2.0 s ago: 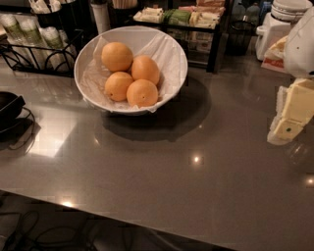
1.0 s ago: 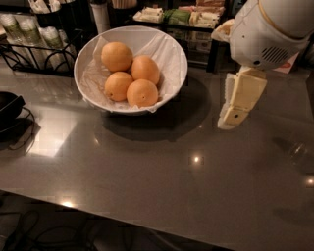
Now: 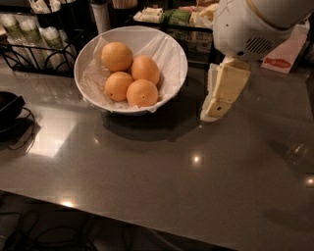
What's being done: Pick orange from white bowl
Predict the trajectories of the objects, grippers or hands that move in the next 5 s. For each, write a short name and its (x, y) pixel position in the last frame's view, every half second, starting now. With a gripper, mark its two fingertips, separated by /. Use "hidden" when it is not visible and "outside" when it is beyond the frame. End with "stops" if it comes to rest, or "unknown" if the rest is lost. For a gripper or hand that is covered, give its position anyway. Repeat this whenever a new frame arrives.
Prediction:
robot gripper: (205, 118)/(200, 15) (173, 108)/(171, 15) (145, 92)/(146, 2) (141, 91)/(145, 2) (126, 83)/(140, 4) (112, 75)/(135, 9) (111, 74)/(135, 17) (112, 76)/(135, 20) (112, 79)/(137, 27) (111, 81)/(136, 32) (106, 80)/(132, 32)

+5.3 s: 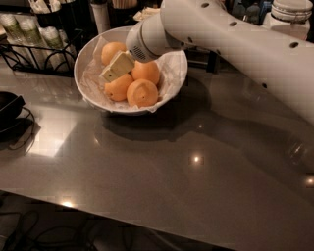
robot gripper: (103, 79)/(129, 32) (101, 78)/(127, 33) (99, 77)/(124, 33) (98, 76)/(123, 34) (100, 76)/(125, 35) (103, 74)/(126, 37) (104, 73)/(127, 37) (104, 72)/(126, 38) (104, 72)/(126, 38) (105, 70)/(125, 42) (105, 69)/(125, 44)

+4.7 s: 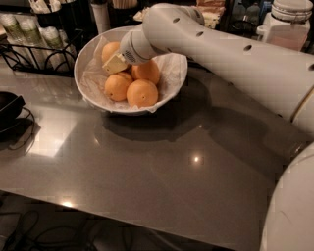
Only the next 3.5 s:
orange: (117, 57) (117, 57) (117, 57) (118, 47) (124, 36) (134, 31) (147, 41) (152, 49)
robot gripper: (105, 69)/(125, 44) (105, 69)/(125, 44) (105, 69)/(125, 44) (107, 61)/(126, 35) (113, 51)/(132, 23) (123, 47)/(141, 18) (139, 58)/(154, 26) (146, 67)/(157, 33)

